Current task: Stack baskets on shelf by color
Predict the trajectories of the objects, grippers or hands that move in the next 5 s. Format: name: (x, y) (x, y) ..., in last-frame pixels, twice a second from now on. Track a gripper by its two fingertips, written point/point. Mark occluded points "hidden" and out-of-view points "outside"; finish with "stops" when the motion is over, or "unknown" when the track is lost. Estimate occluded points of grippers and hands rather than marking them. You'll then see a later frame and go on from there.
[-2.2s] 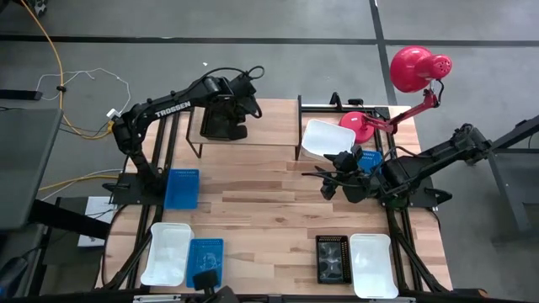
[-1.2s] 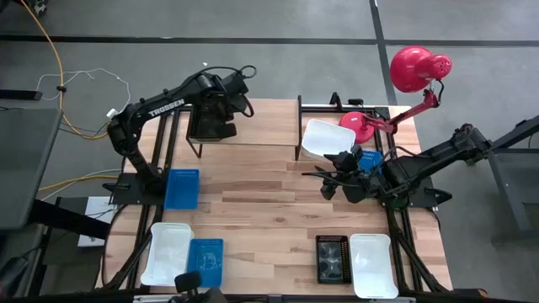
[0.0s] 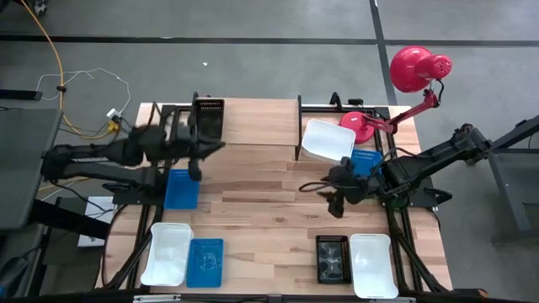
black plastic basket: (333, 259) (333, 259) (333, 259) (333, 258) (329, 255) (311, 252) (283, 229) (277, 215) (267, 185) (269, 139) (275, 109)
robot's left gripper: (226, 144)/(226, 144) (227, 174)/(227, 174) (227, 185)/(227, 185) (230, 189)/(230, 189) (230, 191)/(230, 191) (215, 183)/(215, 183) (212, 193)/(212, 193) (212, 189)/(212, 189) (213, 182)/(213, 182) (229, 150)/(234, 158) (243, 120)/(255, 130)
robot's right gripper: (317, 195)/(320, 183) (331, 236)/(332, 225) (331, 239)/(332, 228) (330, 239)/(332, 229) (329, 233)/(329, 233) (310, 231)/(310, 231) (287, 205)/(287, 205) (286, 191)/(286, 191) (284, 164)/(284, 164) (293, 125)/(293, 125) (300, 102)/(300, 102)

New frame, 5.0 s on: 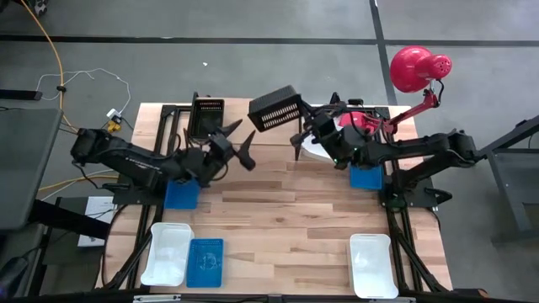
black plastic basket: (275, 109) (270, 104) (268, 106) (265, 107) (252, 104) (233, 99) (220, 106) (207, 113) (201, 119) (205, 122) (206, 123)
robot's left gripper: (243, 120)/(255, 130) (248, 111)/(259, 120) (244, 108)/(251, 112) (246, 110)/(246, 110) (232, 98)/(232, 99) (203, 84)/(203, 84) (204, 94)/(204, 94) (194, 96)/(194, 96) (196, 95)/(196, 95) (205, 98)/(205, 98) (210, 96)/(209, 101)
robot's right gripper: (300, 102)/(300, 102) (293, 100)/(293, 100) (292, 104)/(292, 104) (292, 106)/(299, 101) (295, 118)/(311, 105) (300, 128)/(315, 114) (299, 134)/(313, 119) stops

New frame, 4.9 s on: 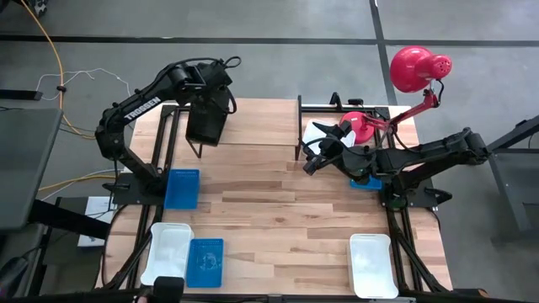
robot's left gripper: (209, 97)/(209, 100) (211, 93)/(210, 101) (234, 113)/(234, 114) (235, 112)/(235, 112) (224, 107)/(224, 107) (231, 106)/(231, 106) (231, 146)/(231, 146) (223, 156)/(223, 156) (223, 161)/(223, 161) stops
robot's right gripper: (299, 138)/(312, 124) (299, 133)/(312, 119) (299, 136)/(311, 122) (298, 137)/(310, 122) (298, 137)/(310, 122) (301, 136)/(314, 122) (300, 163)/(306, 146) (301, 168)/(306, 151) (344, 195)/(353, 182) (355, 190)/(363, 179) (355, 192)/(362, 183)

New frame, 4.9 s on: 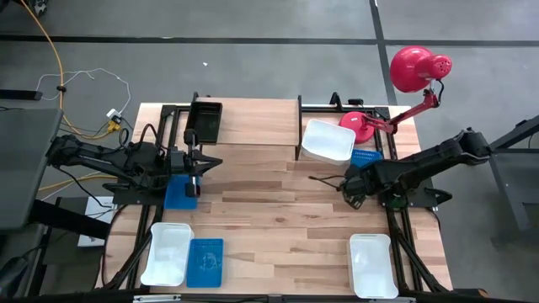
blue plastic basket: (366, 169) (366, 169) (366, 169) (366, 177) (318, 217) (283, 161) (260, 125) (257, 119) (251, 120) (245, 123) (243, 124)
robot's right gripper: (356, 192)/(363, 183) (356, 191)/(363, 184) (359, 191)/(364, 184) (356, 193)/(356, 192) (322, 235)/(322, 235) (269, 187)/(269, 187) (265, 144)/(265, 144) (259, 137)/(259, 137) (252, 141)/(252, 141) (246, 145)/(247, 136) (264, 136)/(265, 129)

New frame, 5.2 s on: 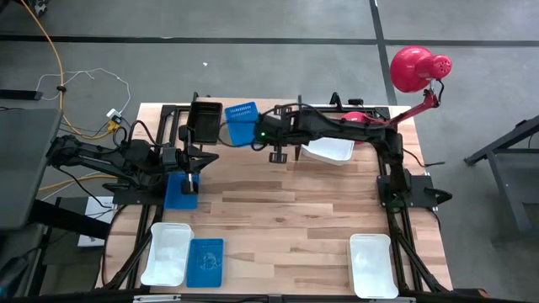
robot's left gripper: (219, 156)/(219, 156) (219, 156)/(219, 156) (219, 156)/(219, 156) (219, 156)/(219, 156) (219, 156)/(219, 156) (219, 156)/(219, 156) (231, 169)/(231, 174) (219, 195)/(221, 204) (197, 180)/(204, 184) stops
robot's right gripper: (274, 135)/(274, 134) (268, 134)/(268, 134) (261, 140)/(261, 140) (255, 145)/(255, 145) (277, 147)/(277, 147) (302, 176)/(302, 176) (306, 184)/(306, 184) stops

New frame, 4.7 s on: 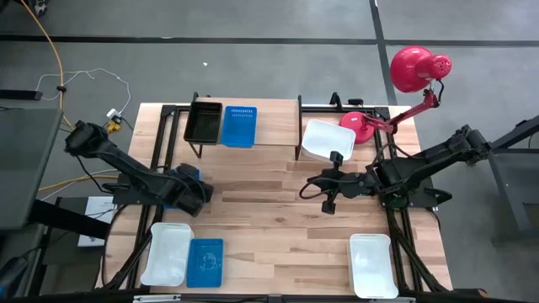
blue plastic basket: (182, 189) (189, 188) (210, 189) (223, 142) (232, 106) (235, 109) (238, 113) (239, 115) (242, 119) stops
robot's left gripper: (194, 179)/(202, 183) (200, 184)/(201, 184) (222, 194)/(222, 194) (240, 133)/(240, 133) (257, 111)/(257, 111) (248, 108)/(248, 108) (255, 112)/(255, 112) (254, 112)/(254, 112) (254, 113)/(256, 114) (247, 106)/(254, 109) (218, 98)/(219, 99)
robot's right gripper: (307, 181)/(307, 181) (307, 180)/(307, 180) (307, 181)/(307, 181) (307, 180)/(307, 180) (307, 175)/(307, 175) (307, 169)/(307, 169) (307, 169)/(307, 169) (307, 169)/(307, 169) (307, 168)/(307, 168) (307, 168)/(307, 168) (294, 159)/(294, 159)

